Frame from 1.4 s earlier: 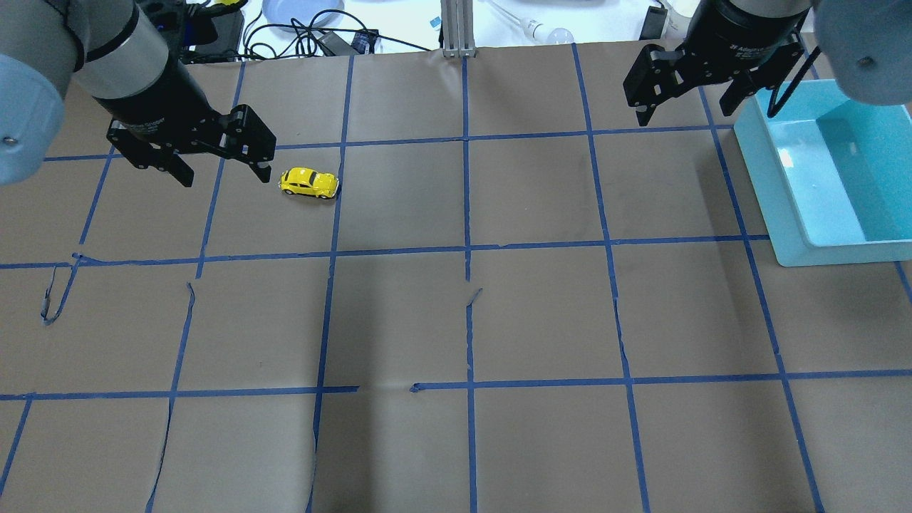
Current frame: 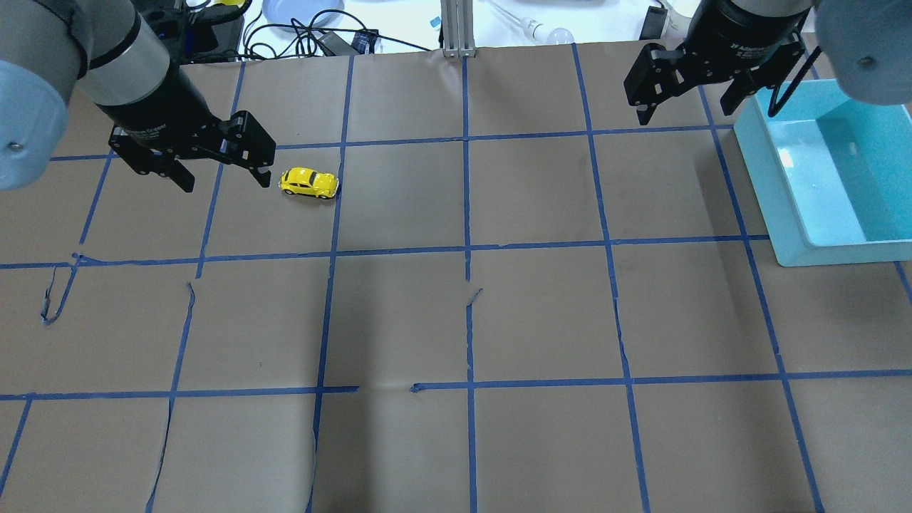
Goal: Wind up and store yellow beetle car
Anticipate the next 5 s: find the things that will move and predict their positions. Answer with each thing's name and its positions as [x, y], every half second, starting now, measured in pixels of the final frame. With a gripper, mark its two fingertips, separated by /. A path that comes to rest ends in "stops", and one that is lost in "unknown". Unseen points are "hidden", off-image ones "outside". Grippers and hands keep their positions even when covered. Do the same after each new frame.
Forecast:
robot's left gripper: [196, 187]/[266, 181] [195, 188]/[265, 182] [192, 188]/[262, 181] [193, 188]/[263, 181] [195, 187]/[264, 179] [198, 182]/[265, 161] [214, 171]/[267, 132] [222, 167]/[258, 119] [243, 182]/[269, 135] [255, 181]/[275, 135] [269, 191]/[282, 147]

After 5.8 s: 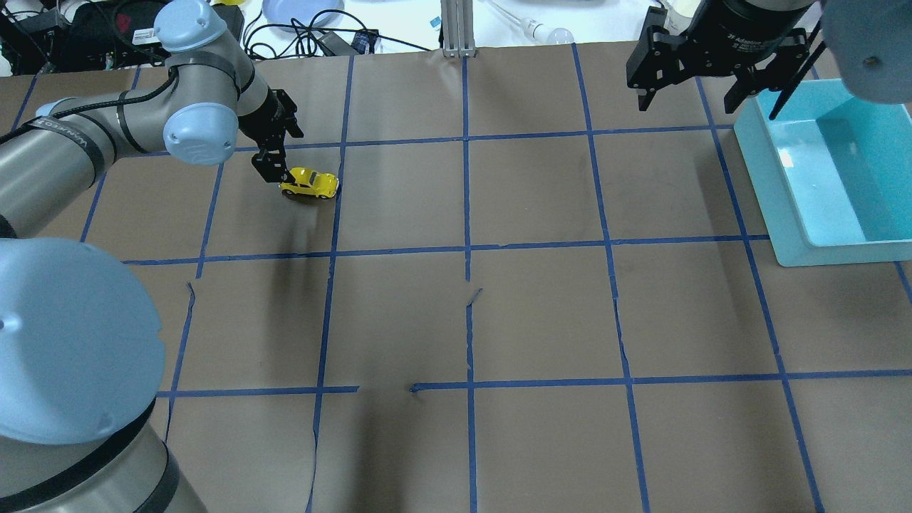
yellow beetle toy car: [309, 182] [309, 182] [309, 182] [309, 182] [315, 177] [343, 170] [361, 176] [356, 181] [341, 183] [327, 185] [294, 186]
robot's left gripper: [291, 180]/[298, 139] [296, 185]/[303, 146] [301, 197]/[309, 158] [308, 199]/[314, 169] [309, 188]/[312, 169] [347, 178]/[348, 159] [365, 185]/[365, 167] [363, 192]/[363, 173] [350, 194]/[351, 176] [318, 194]/[320, 175] [292, 196]/[294, 178]
robot's right gripper: [648, 102]/[727, 104] [647, 109]/[726, 111] [647, 123]/[726, 120] stops

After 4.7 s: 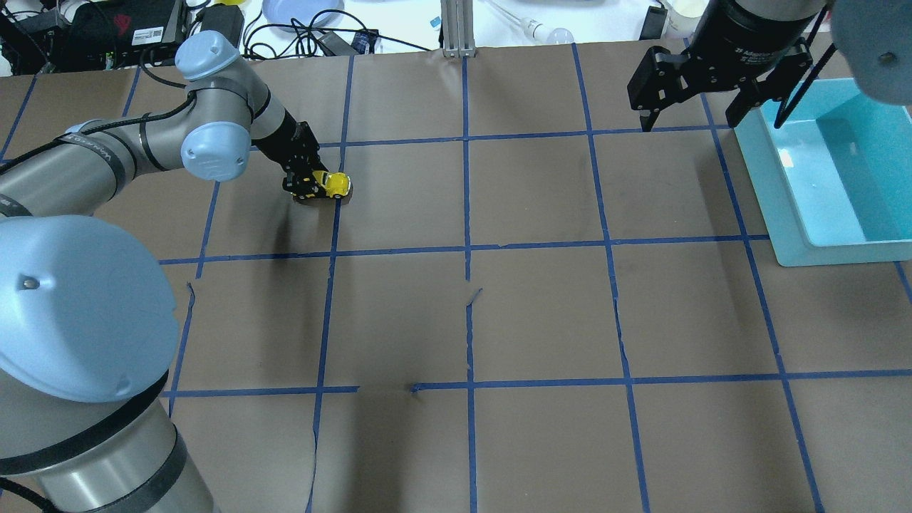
yellow beetle toy car: [322, 185] [282, 187] [255, 190] [240, 190] [293, 188] [485, 185] [677, 182] [714, 184] [707, 188] [700, 192] [700, 192]
robot's left gripper: [308, 194]/[310, 176] [283, 197]/[285, 179] [256, 201]/[259, 183] [235, 202]/[238, 184] [228, 198]/[231, 175] [217, 190]/[226, 150] [166, 158]/[210, 125] [170, 123]/[233, 107] [183, 117]/[251, 110] [203, 119]/[271, 111] [196, 147]/[266, 142]
robot's right gripper: [650, 123]/[729, 119] [650, 124]/[729, 119] [650, 124]/[730, 119] [650, 123]/[729, 119] [650, 124]/[730, 119] [650, 123]/[730, 119] [651, 123]/[731, 118] [651, 123]/[731, 118] [648, 133]/[726, 127] [651, 169]/[710, 148] [693, 168]/[730, 136]

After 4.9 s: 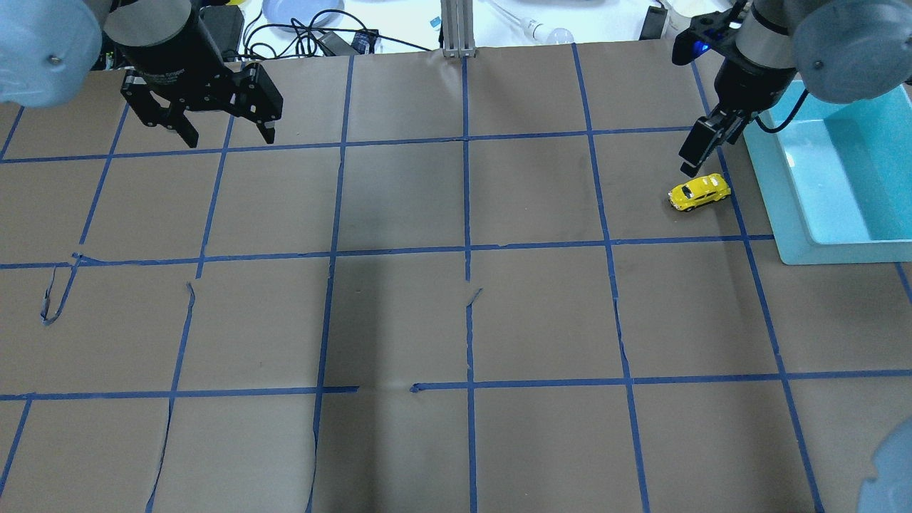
yellow beetle toy car: [700, 192] [700, 192] [700, 192] [700, 192] [700, 192] [700, 192] [702, 190] [732, 159] [771, 138] [817, 137] [839, 146]
robot's left gripper: [198, 143]/[269, 138] [182, 168]/[255, 167] [179, 170]/[252, 170] [185, 168]/[255, 163] [184, 167]/[254, 161] [184, 168]/[254, 163] stops
robot's right gripper: [692, 170]/[730, 139] [694, 171]/[710, 131] [701, 186]/[692, 142] [713, 196]/[689, 155] [719, 200]/[697, 160] [714, 204]/[694, 166] [710, 198]/[701, 179] [739, 169]/[730, 148] [796, 141]/[781, 120] [834, 140]/[816, 120] [862, 143]/[839, 126]

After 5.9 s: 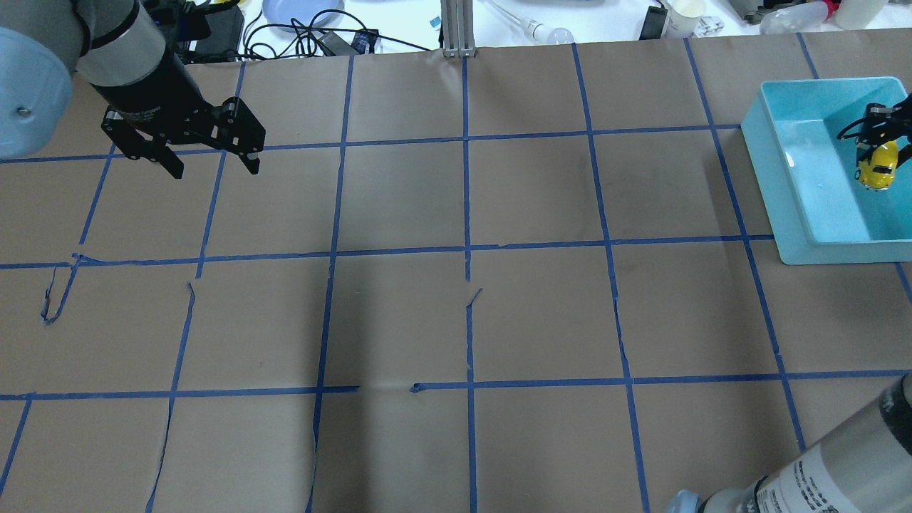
yellow beetle toy car: [879, 162] [851, 168] [838, 173] [839, 179] [833, 186] [824, 192] stops
robot's right gripper: [899, 158]/[869, 151] [870, 164]/[843, 158] [851, 166]/[826, 161] [858, 172]/[832, 168] [858, 179]/[825, 174] [889, 168]/[836, 156] [893, 148]/[851, 113] [797, 142]/[777, 93] [671, 135]/[688, 87] [648, 124]/[701, 92] [647, 133]/[720, 115]

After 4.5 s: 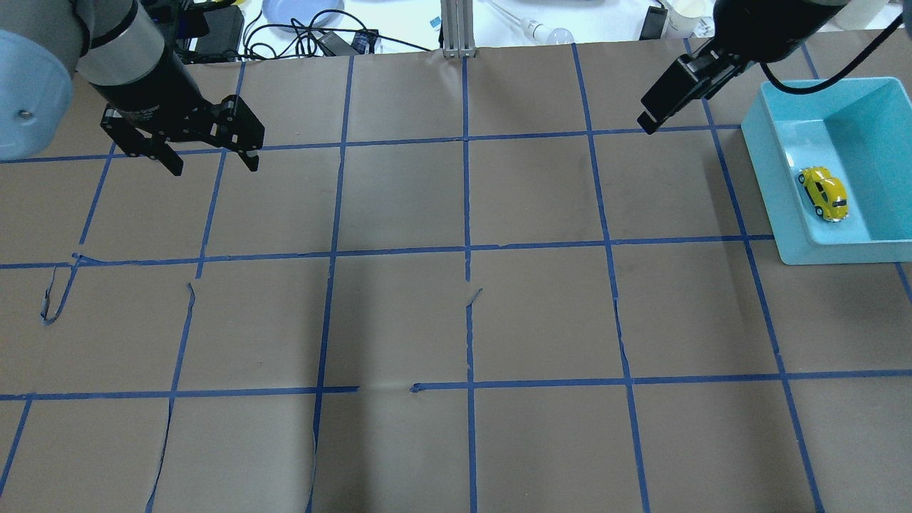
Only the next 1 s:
robot's right gripper: [649, 125]/[704, 93] [646, 133]/[719, 115] [645, 119]/[722, 107]

